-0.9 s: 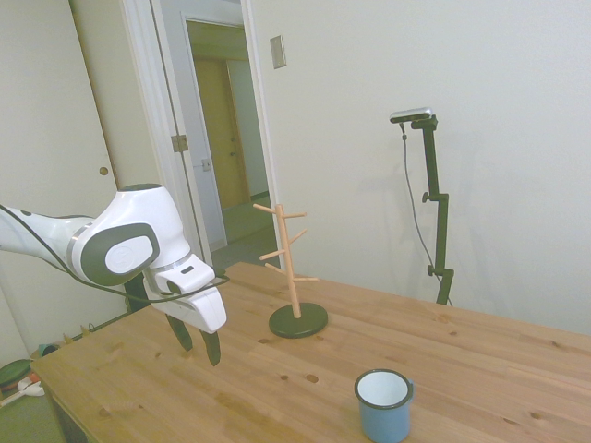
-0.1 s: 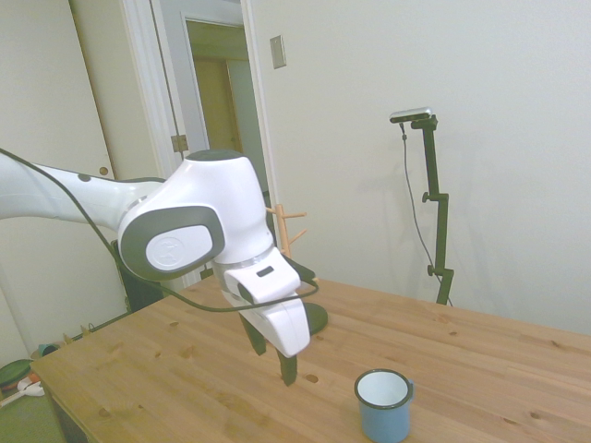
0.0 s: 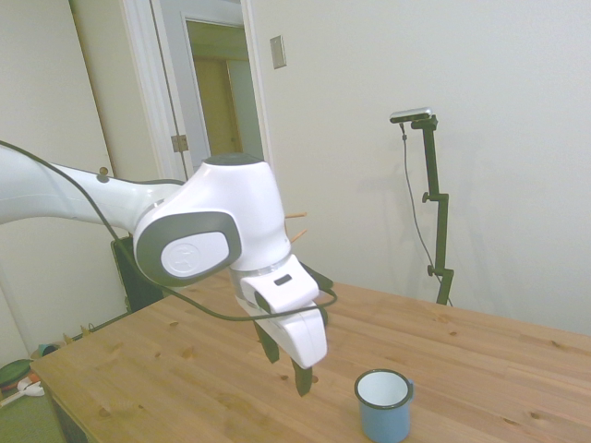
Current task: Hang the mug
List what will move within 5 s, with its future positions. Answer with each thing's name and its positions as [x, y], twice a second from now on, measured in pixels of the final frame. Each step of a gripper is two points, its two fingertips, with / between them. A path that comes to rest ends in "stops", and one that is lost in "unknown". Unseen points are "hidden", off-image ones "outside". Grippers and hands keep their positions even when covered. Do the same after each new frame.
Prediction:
blue enamel mug: [384, 406] [384, 406] [384, 406] [384, 406] [384, 406] [384, 406] [380, 405] [368, 403] [363, 348] [347, 294] [315, 244]
gripper: [299, 385]/[272, 356] [364, 423]/[332, 383] [406, 431]/[371, 389] [418, 439]/[383, 398] [410, 435]/[376, 397] [399, 439]/[374, 410] [391, 427]/[378, 412] [383, 421]/[382, 420] [386, 374]/[386, 374] [361, 288]/[361, 288] [326, 241]/[326, 241]

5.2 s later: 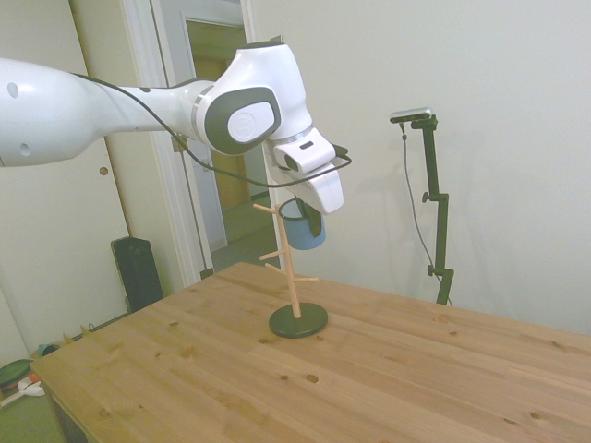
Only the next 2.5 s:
blue enamel mug: [303, 223] [295, 223] [285, 225] [281, 233] [288, 241] [291, 242]
gripper: [314, 230]/[314, 230] [308, 231]/[308, 231] [297, 230]/[297, 230] [286, 237]/[286, 237] [288, 243]/[288, 242] unknown

